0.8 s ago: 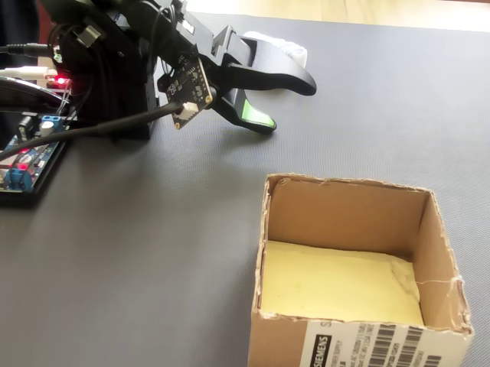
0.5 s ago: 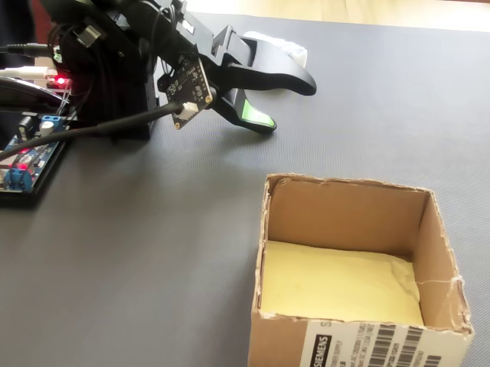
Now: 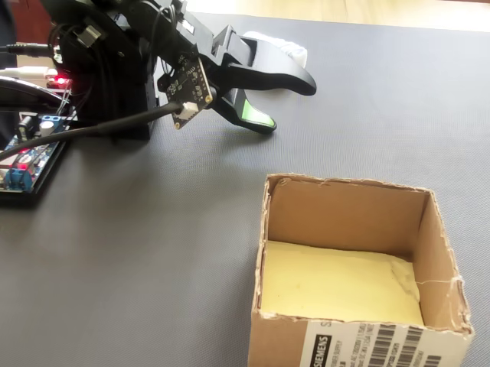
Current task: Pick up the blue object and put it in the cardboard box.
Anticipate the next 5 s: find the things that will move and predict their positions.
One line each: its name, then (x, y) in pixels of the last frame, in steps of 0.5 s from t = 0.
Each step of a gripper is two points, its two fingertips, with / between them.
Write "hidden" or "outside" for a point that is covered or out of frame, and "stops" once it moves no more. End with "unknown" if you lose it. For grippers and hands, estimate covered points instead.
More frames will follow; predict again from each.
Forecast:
black robot gripper: (274, 127)/(314, 90) (274, 127)/(314, 90) (274, 127)/(314, 91) (274, 126)/(313, 85) (261, 110)/(296, 64) (248, 94)/(278, 43) (238, 83)/(264, 26) (248, 57)/(272, 10) (249, 58)/(278, 22) (246, 67)/(278, 35) (245, 75)/(273, 46)

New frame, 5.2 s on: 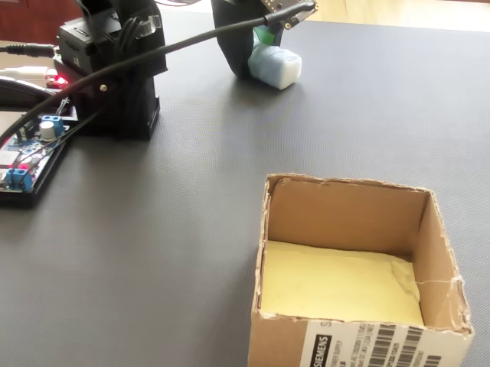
light blue thread spool: (271, 62) (284, 63) (303, 68) (322, 72) (341, 92) (350, 145) (367, 222) (403, 297) stops
black robot gripper: (245, 77)/(271, 50) (260, 80)/(283, 53) (282, 83)/(313, 55) (305, 85)/(344, 57) (323, 102)/(373, 76) (331, 146)/(390, 130) (347, 176)/(395, 157) (378, 157)/(408, 115) (388, 101)/(423, 49) (350, 82)/(384, 29) (299, 111)/(333, 64)

